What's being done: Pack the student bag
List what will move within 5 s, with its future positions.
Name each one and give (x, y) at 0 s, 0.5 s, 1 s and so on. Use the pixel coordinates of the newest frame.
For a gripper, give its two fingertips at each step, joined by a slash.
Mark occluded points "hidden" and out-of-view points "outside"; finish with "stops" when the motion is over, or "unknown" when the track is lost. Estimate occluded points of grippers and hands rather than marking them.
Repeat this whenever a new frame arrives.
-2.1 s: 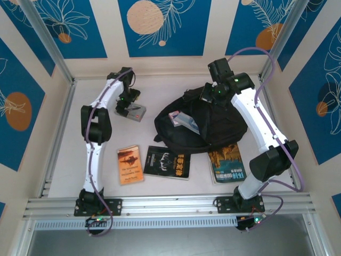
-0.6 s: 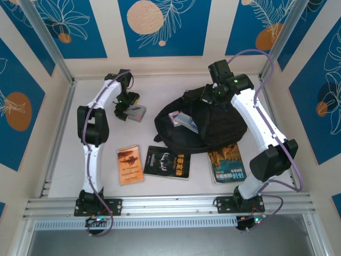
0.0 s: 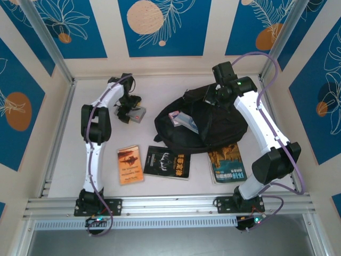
black backpack: (202, 121) (202, 121) (204, 121) (205, 122) (206, 123) (207, 121) (209, 119) (210, 119) (211, 119) (213, 118) (214, 116)
small gray book: (130, 113) (129, 113) (148, 114) (166, 115) (181, 118) (190, 118) (200, 120) (206, 121) hidden hidden (210, 120)
small pink pack: (176, 118) (176, 118) hidden hidden hidden hidden hidden (190, 116) (188, 116) (189, 114) (192, 110)
light blue book: (189, 123) (189, 123) (193, 125) (198, 127) (202, 129) (202, 128) (203, 127) (202, 124) (201, 122) (203, 122) (204, 119)
robot's left gripper: (129, 121)/(137, 108) (130, 119)/(136, 108) (136, 111)/(145, 101) (162, 120)/(173, 113) (178, 125)/(188, 120) (184, 129)/(194, 124) (196, 123)/(210, 114) (196, 119)/(210, 111) (154, 116)/(172, 110) (117, 142)/(137, 134) (110, 147)/(131, 140)
robot's right gripper: (211, 102)/(211, 102) (211, 102)/(211, 102) (210, 99)/(211, 99) (209, 94)/(209, 94) (205, 93)/(206, 93) (203, 92)/(203, 92) (199, 92)/(199, 92) (203, 90)/(203, 90) (207, 96)/(208, 96) (209, 96)/(209, 96) (222, 77)/(223, 77)

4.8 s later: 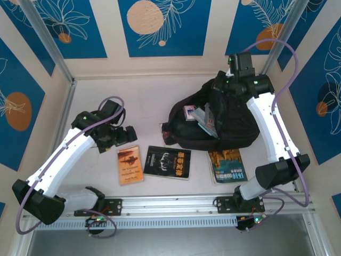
orange paperback book: (130, 165) (130, 165) (130, 165) (130, 165) (130, 165) (130, 166) (130, 167) (130, 167) (131, 166) (133, 159) (136, 153)
small pink pack: (190, 113) (194, 105) (192, 108) hidden hidden hidden hidden hidden hidden hidden hidden
light blue book: (204, 122) (204, 115) hidden hidden hidden hidden hidden hidden hidden hidden hidden
robot's left gripper: (111, 147)/(132, 139) (110, 147)/(131, 141) (105, 152)/(125, 144) (109, 150)/(128, 144) (117, 158)/(131, 150) (118, 159)/(131, 151) (116, 164)/(129, 154) (120, 167)/(127, 161) (124, 166)/(128, 162) (117, 166)/(130, 155) (126, 165)/(135, 153)
robot's right gripper: (218, 83)/(218, 84) (213, 79)/(213, 79) (194, 99)/(196, 99) (175, 105)/(184, 104) (152, 138)/(160, 136) (140, 153)/(146, 153) (137, 158)/(143, 158) (133, 158)/(140, 159) (133, 156)/(136, 157) (136, 151)/(137, 151) (144, 145)/(144, 145)

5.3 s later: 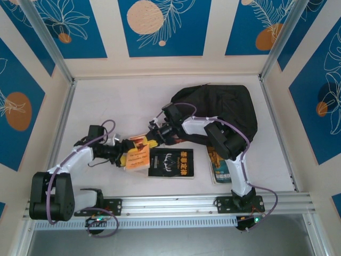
orange paperback book: (137, 153) (139, 152) (142, 139) (151, 119) (158, 109) (165, 101) (166, 99) (164, 100) (158, 109) (144, 121) (137, 125)
robot's left gripper: (132, 159)/(137, 150) (134, 153)/(136, 151) (138, 138)/(140, 136) (147, 119)/(148, 117) (149, 119)/(150, 117) (149, 119)/(152, 107) (153, 111)/(154, 100) (155, 106)/(155, 104) (148, 118)/(149, 116) (135, 125)/(138, 123) (129, 128)/(131, 126)
robot's right gripper: (144, 144)/(144, 145) (146, 142)/(149, 146) (157, 127)/(168, 133) (156, 116)/(162, 125) (161, 115)/(161, 116) (172, 102)/(172, 104) (171, 100)/(171, 102) (170, 100)/(170, 102) (182, 104)/(186, 113) (186, 107)/(193, 110) (189, 103)/(201, 105)

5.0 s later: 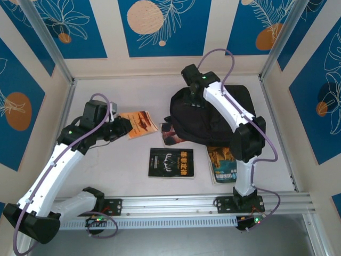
black backpack: (214, 115) (214, 115) (214, 115) (214, 116) (208, 114) (206, 115) stops
orange paperback book: (137, 125) (137, 125) (138, 126) (139, 127) (139, 128) (149, 116) (163, 104) (167, 104) (169, 104) (168, 105) (175, 105)
robot's left gripper: (129, 128)/(131, 126) (129, 128)/(131, 127) (130, 128)/(132, 127) (130, 129)/(133, 128) (131, 130)/(133, 129) (140, 119)/(142, 117) (158, 106)/(159, 104) (164, 107)/(165, 105) (164, 107)/(166, 105) (164, 107)/(166, 106) (162, 102)/(164, 100)
robot's right gripper: (189, 104)/(200, 105) (201, 104)/(214, 104) (202, 101)/(215, 100) (209, 107)/(209, 107) (206, 99)/(207, 99) (204, 101)/(204, 101) (200, 104)/(204, 108) (196, 96)/(206, 99) (172, 94)/(181, 95) (178, 98)/(178, 98) (192, 84)/(193, 84)

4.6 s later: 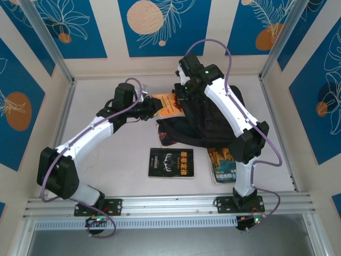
small gray book: hidden (199, 121) (209, 126) (210, 124) (210, 125) (211, 123) (212, 122) hidden hidden hidden hidden
orange paperback book: (168, 106) (176, 105) (190, 108) (196, 104) (203, 114) (209, 111) hidden hidden hidden hidden hidden
small pink pack: hidden (181, 114) (183, 120) (184, 117) (185, 118) (187, 116) (187, 116) (186, 116) hidden hidden hidden
light blue book: hidden (193, 122) (199, 126) (200, 124) (201, 126) (202, 123) (202, 122) (200, 121) hidden hidden hidden
robot's left gripper: (164, 108)/(165, 107) (165, 104)/(167, 102) (183, 111)/(185, 109) (188, 103)/(190, 102) (205, 119)/(206, 117) (213, 115)/(217, 111) (197, 109)/(206, 102) (156, 125)/(165, 119) (143, 150)/(153, 145) (145, 159)/(155, 155) (149, 164)/(158, 161)
robot's right gripper: (179, 97)/(179, 97) (195, 85)/(195, 85) (216, 90)/(216, 90) (213, 87)/(213, 88) (210, 87)/(211, 87) (207, 87)/(207, 87) (215, 89)/(215, 89) (201, 95)/(203, 96) (190, 113)/(199, 113) (190, 167)/(197, 167) (188, 170)/(195, 170)

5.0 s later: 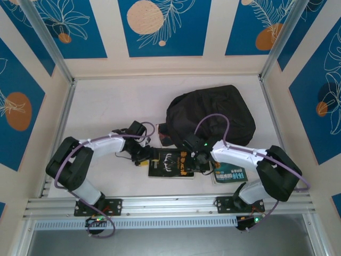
black book with orange lettering: (171, 163) (171, 163) (171, 162) (164, 160) (152, 157) (149, 153) (158, 145) (167, 118) (184, 88) (183, 81) (179, 80)
robot's left gripper: (149, 164)/(158, 161) (151, 161)/(158, 159) (155, 161)/(157, 160) (149, 156)/(149, 156) (137, 151)/(137, 151) (134, 153)/(134, 153) (132, 144)/(137, 152) (140, 132)/(153, 138) (153, 116)/(163, 108) (169, 107)/(172, 92) (165, 92)/(166, 88)
robot's right gripper: (188, 170)/(195, 170) (188, 171)/(194, 171) (188, 171)/(194, 171) (180, 164)/(187, 163) (168, 146)/(175, 137) (158, 146)/(159, 132) (156, 143)/(156, 142) (173, 115)/(174, 114) (196, 82)/(197, 83) (194, 78)/(195, 80) (189, 78)/(189, 80)

